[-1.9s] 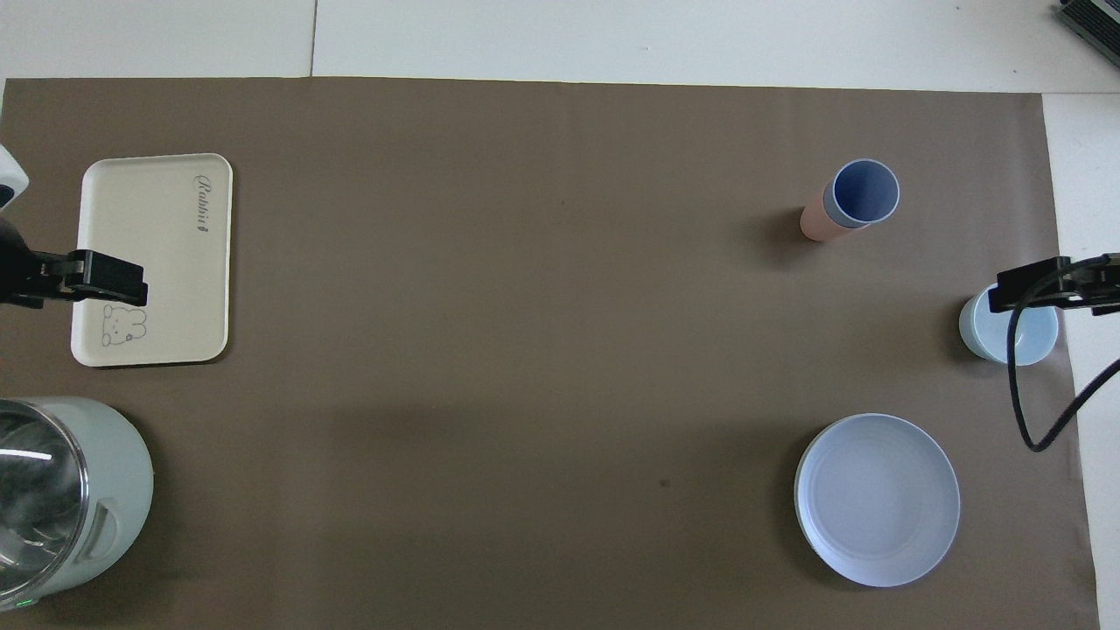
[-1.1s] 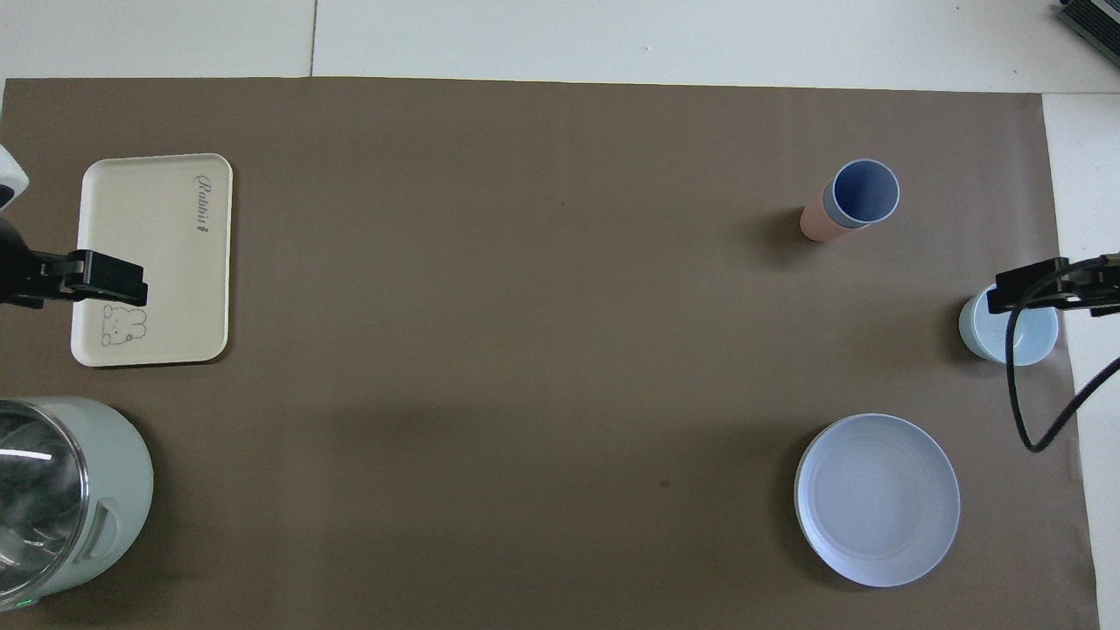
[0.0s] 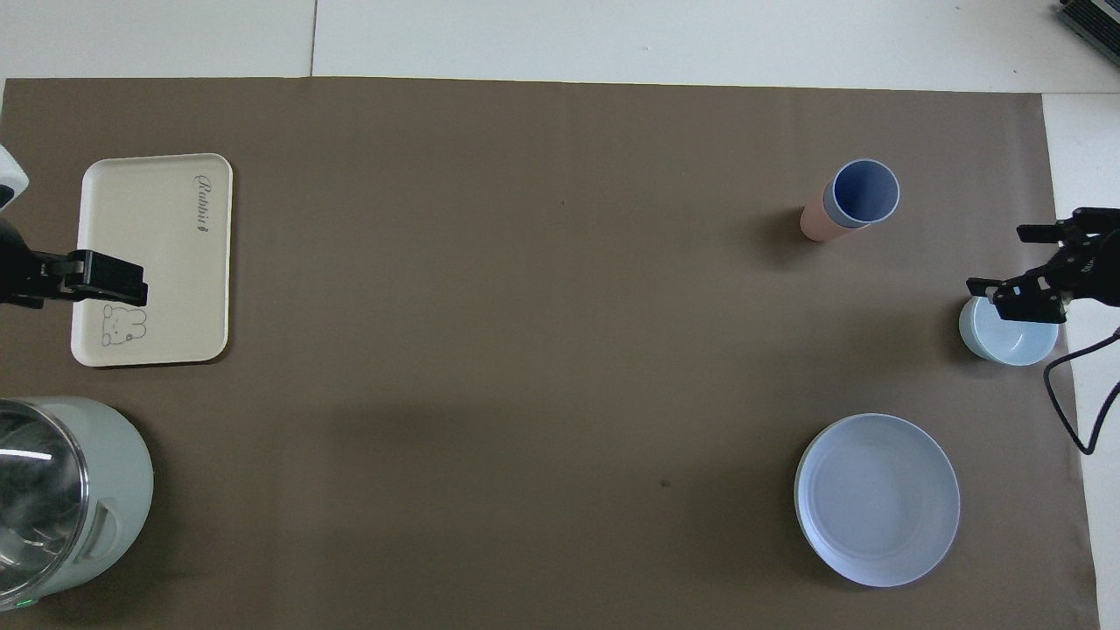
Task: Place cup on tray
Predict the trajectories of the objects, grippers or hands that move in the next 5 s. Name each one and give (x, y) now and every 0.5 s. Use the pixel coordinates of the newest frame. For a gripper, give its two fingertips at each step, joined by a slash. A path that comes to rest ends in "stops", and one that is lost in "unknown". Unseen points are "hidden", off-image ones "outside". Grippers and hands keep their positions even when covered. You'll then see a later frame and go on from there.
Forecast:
blue cup: (852, 200) (852, 200) (852, 200) (852, 200) (852, 200) (852, 200) (853, 197) (855, 193) (861, 179) (855, 169) (797, 197)
pink cup: (838, 208) (838, 208) (838, 208) (838, 208) (838, 208) (838, 208) (839, 206) (841, 201) (849, 190) (849, 180) (801, 208)
robot's left gripper: (140, 295)/(42, 298) (140, 295)/(42, 298) (140, 295)/(42, 298) (140, 295)/(42, 298) (142, 295)/(44, 298) (141, 294)/(43, 297) (138, 288)/(40, 291) (142, 286)/(48, 292) (171, 261)/(96, 282) (321, 175)/(262, 219) (536, 121)/(493, 177)
robot's right gripper: (1019, 234)/(971, 283) (948, 214)/(911, 259) (899, 212)/(868, 254) (886, 201)/(854, 243) (869, 190)/(838, 232) (863, 184)/(830, 226) (855, 183)/(822, 224) (855, 180)/(825, 216) (861, 165)/(829, 203) (873, 153)/(838, 199) (809, 190)/(772, 245)

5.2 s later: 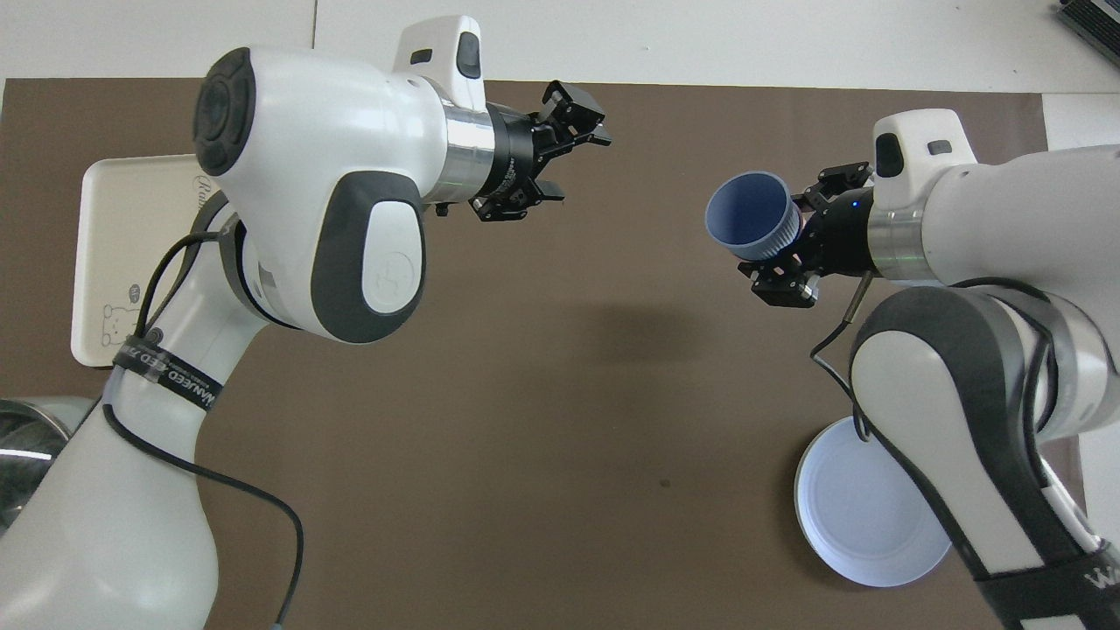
blue cup: (758, 219) (744, 231) (745, 231) (738, 226) (628, 192) (314, 122) (99, 165) (78, 210) (112, 229) stops
pink cup: (768, 229) (758, 240) (759, 240) (761, 242) (775, 238) (813, 200) (831, 180) (831, 192) (831, 215) (829, 227) (833, 233)
robot's left gripper: (603, 135)/(560, 187) (698, 206)/(656, 242) (732, 249)/(705, 268) (714, 245)/(708, 249) (584, 187)/(580, 190) (269, 113)/(266, 117) (8, 169)/(4, 171) (63, 227)/(59, 229) (80, 210)/(39, 229) (93, 204)/(11, 215) (155, 228)/(60, 231)
robot's right gripper: (784, 206)/(748, 264) (772, 213)/(739, 275) (772, 213)/(739, 275) (772, 215)/(739, 277) (767, 214)/(735, 276) (832, 180)/(788, 234) (845, 149)/(808, 186) (833, 170)/(801, 214) (839, 187)/(811, 232) (833, 200)/(806, 243) (850, 196)/(818, 246)

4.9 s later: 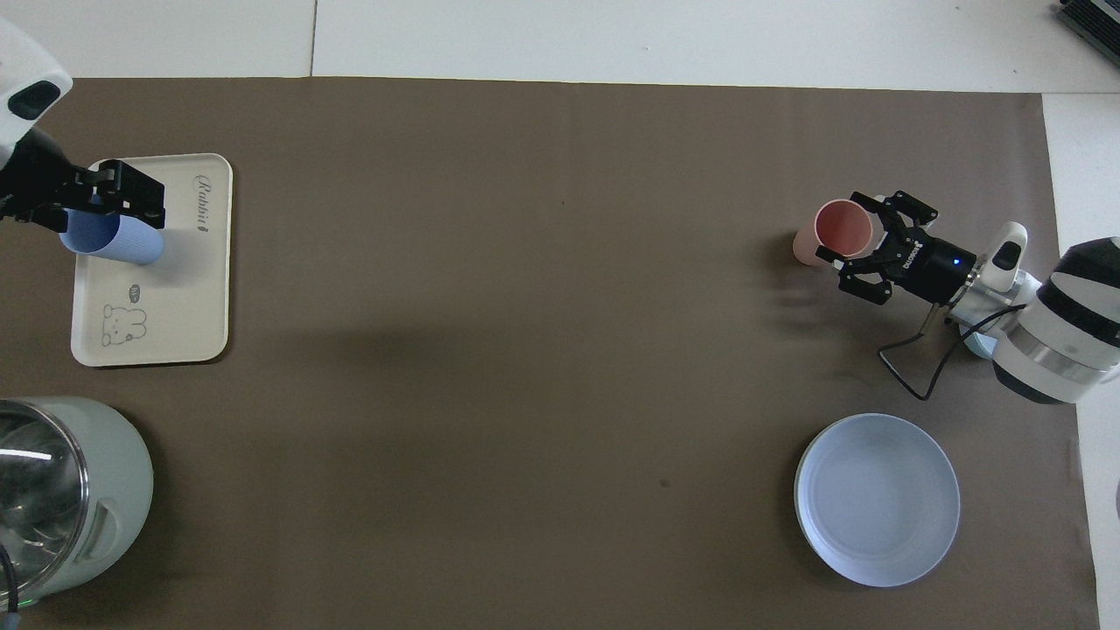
robot's left gripper: (159, 220)/(67, 224) (143, 287)/(37, 291) (160, 289)/(60, 295) (166, 298)/(69, 305) stops
robot's right gripper: (848, 197)/(816, 246) (864, 184)/(832, 236) (926, 179)/(893, 235) (911, 221)/(855, 266) (966, 263)/(884, 285) (1068, 302)/(969, 308) (1082, 312)/(983, 315) (1100, 316)/(1000, 318) (1096, 318)/(997, 320) (1088, 322)/(991, 325) (1087, 325)/(989, 328)

